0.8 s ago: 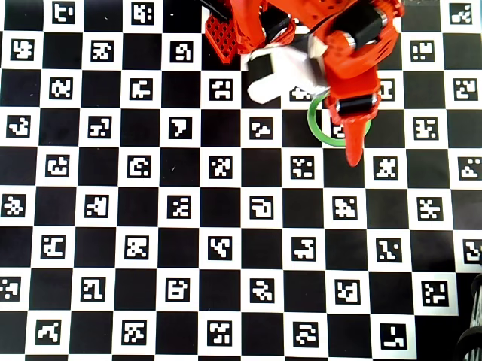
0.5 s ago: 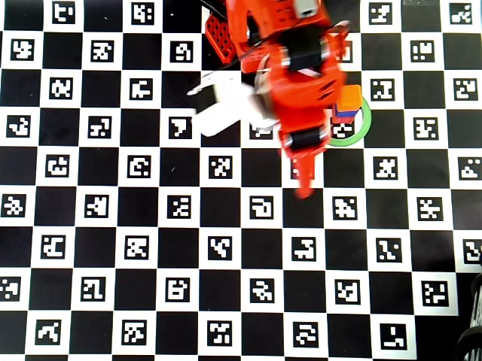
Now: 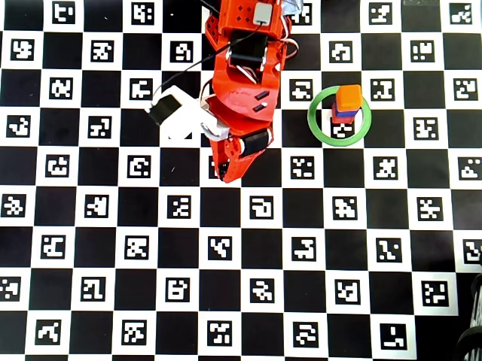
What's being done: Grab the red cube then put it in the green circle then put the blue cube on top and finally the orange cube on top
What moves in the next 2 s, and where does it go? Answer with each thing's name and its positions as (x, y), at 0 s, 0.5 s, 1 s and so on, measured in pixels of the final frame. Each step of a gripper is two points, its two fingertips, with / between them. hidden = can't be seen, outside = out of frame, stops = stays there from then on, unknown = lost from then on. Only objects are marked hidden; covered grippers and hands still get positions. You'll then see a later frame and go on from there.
red robot gripper: (221, 179)/(226, 183) (216, 171)/(224, 172) (225, 156)/(231, 157) (233, 141)/(239, 142) (238, 132)/(243, 133)

